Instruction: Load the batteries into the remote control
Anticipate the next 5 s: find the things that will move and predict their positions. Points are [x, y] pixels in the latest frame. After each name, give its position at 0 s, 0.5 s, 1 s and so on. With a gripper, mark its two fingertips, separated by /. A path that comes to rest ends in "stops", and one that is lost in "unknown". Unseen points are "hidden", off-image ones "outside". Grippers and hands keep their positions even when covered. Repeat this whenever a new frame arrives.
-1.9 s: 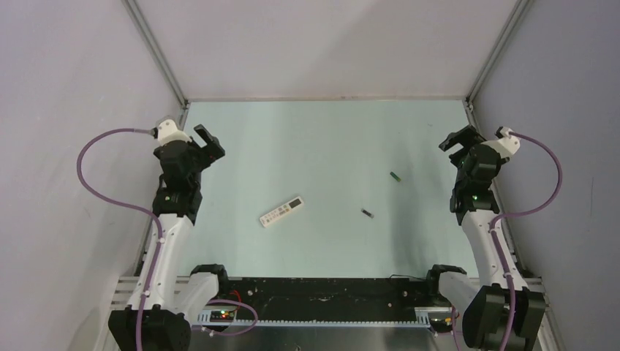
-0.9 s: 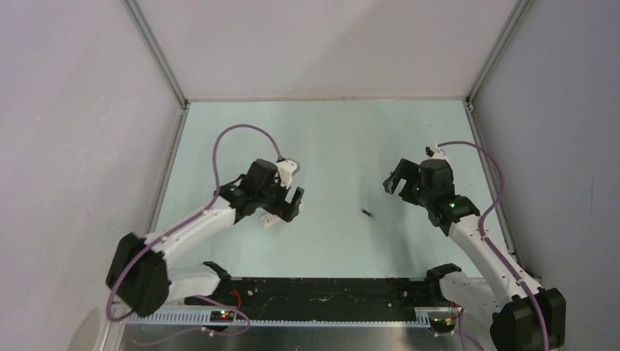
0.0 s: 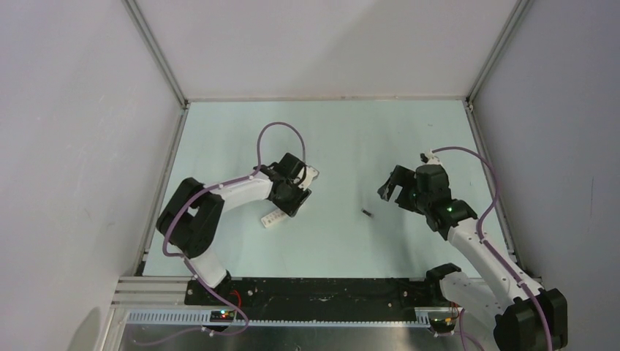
white remote control: [281, 211] [288, 201] [309, 149] [320, 155] [325, 155] [319, 159] [315, 167] [310, 171] [303, 175] [301, 175] [294, 153]
robot's left gripper: [285, 206]/[294, 214] [292, 194]/[298, 197] [311, 140]/[317, 142] [326, 148]/[330, 149] [330, 148]/[334, 148] [325, 143]/[333, 146] [299, 149]/[316, 160] [292, 154]/[312, 161] [293, 168]/[304, 172] [301, 173]/[305, 175] [289, 147]/[293, 147]
robot's right gripper: [380, 190]/[403, 199] [371, 185]/[392, 192] [333, 179]/[346, 174] [313, 173]/[322, 164] [313, 172]/[316, 165] [311, 170]/[312, 166] [307, 186]/[315, 179] [308, 189]/[317, 181] [304, 191]/[312, 181] [303, 192]/[312, 181] [318, 168]/[338, 155]

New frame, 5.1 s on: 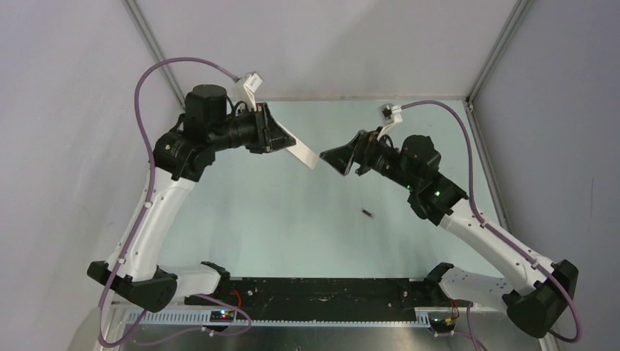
white remote control: [292, 143] [297, 133] [300, 130] [301, 130] [302, 130] [302, 133] [302, 134] [294, 129] [294, 131] [296, 133] [299, 138]
white battery cover: [307, 158] [315, 147] [318, 143] [320, 143] [321, 141] [321, 143] [320, 144] [312, 138] [313, 141] [314, 143] [318, 148]
robot's left gripper: [291, 140]/[295, 140] [295, 129]/[299, 128] [299, 126]/[301, 123] [295, 124]/[297, 121] [295, 123]/[297, 119] [295, 127]/[297, 124] [296, 130]/[298, 127] [288, 125]/[289, 122] [290, 127]/[291, 125] [291, 130]/[293, 127] [294, 134]/[295, 130]
robot's right gripper: [321, 153]/[337, 149] [314, 136]/[319, 143] [308, 132]/[309, 141] [310, 135]/[309, 141] [313, 134]/[312, 137] [314, 140]/[313, 142] [316, 142]/[315, 144] [312, 133]/[310, 140] [305, 129]/[303, 136] [305, 134]/[304, 137] [311, 139]/[310, 141]

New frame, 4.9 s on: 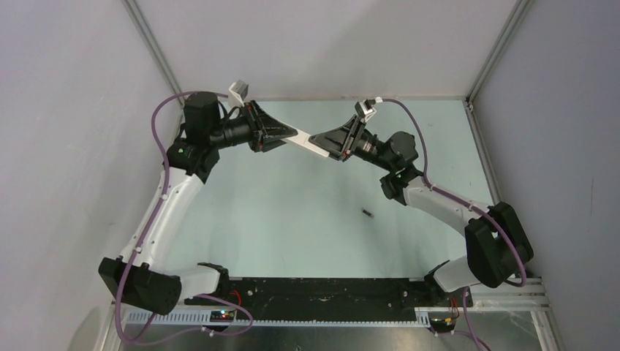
white remote control: [299, 138] [300, 139] [300, 141] [297, 141] [296, 138] [292, 135] [289, 152] [286, 167] [286, 171] [294, 179] [301, 188]
white battery cover: [318, 147] [320, 151] [322, 153] [320, 154] [321, 153] [323, 149] [332, 157] [320, 186] [315, 186] stops
robot's left gripper: [294, 133]/[295, 130] [296, 137]/[297, 133] [295, 135]/[296, 131] [292, 136]/[294, 133] [292, 136]/[295, 133] [290, 132]/[292, 130] [285, 148]/[288, 147] [282, 164]/[285, 163] [281, 166]/[284, 165] [293, 175]/[296, 176] [299, 183]/[301, 184]
robot's right gripper: [310, 139]/[310, 141] [314, 145]/[314, 146] [311, 142]/[311, 144] [309, 147]/[313, 156] [311, 155]/[314, 160] [315, 165]/[316, 167] [324, 172]/[324, 172] [324, 190]/[326, 192] [323, 192]/[328, 196] [306, 195]/[321, 185] [305, 199]/[323, 183]

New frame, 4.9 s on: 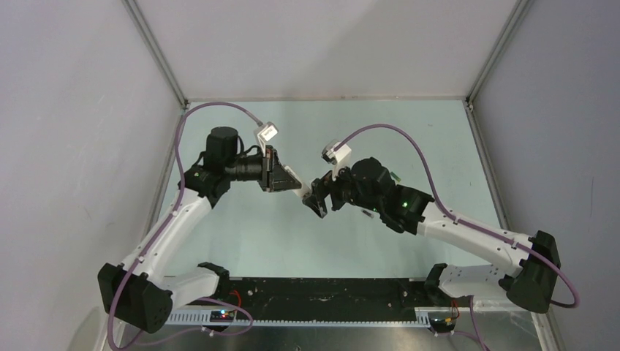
robot's right gripper: [304, 200]/[321, 183] [346, 180]/[360, 178] [371, 203]/[371, 203] [369, 206]/[369, 206] [364, 208]/[364, 208] [361, 214]/[361, 214] [353, 206]/[358, 208] [358, 210]/[365, 222] [358, 215]/[361, 226] [363, 217]/[365, 226] [367, 222]/[368, 227]

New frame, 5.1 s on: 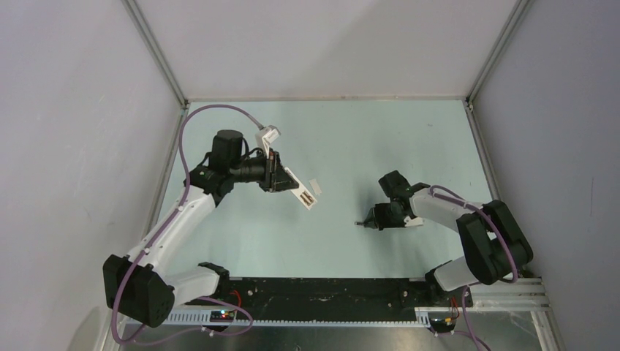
white remote control: [298, 188] [299, 189] [302, 191] [314, 191] [318, 191] [319, 194] [321, 196] stops
black battery: [360, 223] [364, 217] [373, 197] [360, 189] [338, 198] [330, 206] [328, 209] stops
robot's left gripper: [296, 183]/[298, 184] [297, 183]/[299, 185] [300, 186]/[302, 187] [312, 185]/[313, 187] [317, 183]/[318, 184] [319, 189]/[320, 189] stops
robot's right gripper: [367, 223]/[367, 226] [370, 216]/[370, 217] [377, 193]/[378, 194] [362, 183]/[363, 183] [334, 191]/[335, 191] [326, 200]/[326, 199] [327, 203]/[327, 202] [325, 205]/[325, 205] stops

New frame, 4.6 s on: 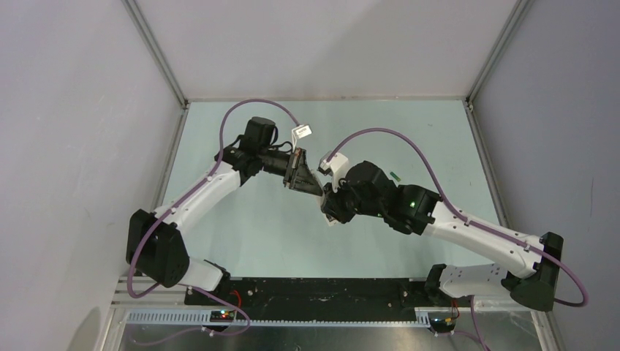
white remote control: [323, 199] [323, 198] [324, 197] [325, 196] [329, 183] [331, 169] [331, 162] [331, 157] [331, 155] stops
black battery: [328, 212] [329, 212] [330, 211] [333, 209] [337, 196] [339, 183] [340, 176] [340, 172] [341, 169] stops
robot's left gripper: [322, 192]/[323, 193] [323, 191]/[323, 192] [323, 190]/[324, 191] [324, 190]/[325, 191] [326, 180]/[327, 181] [331, 162]/[332, 163] [330, 156]/[331, 157] [330, 152]/[331, 153] [331, 150]/[332, 150] stops
robot's right gripper: [324, 208]/[324, 208] [323, 208]/[326, 205] [322, 208]/[329, 202] [326, 197]/[341, 188] [335, 179]/[361, 177] [330, 167]/[350, 175] [333, 164]/[349, 177] [329, 161]/[340, 175] [332, 160]/[340, 172] stops

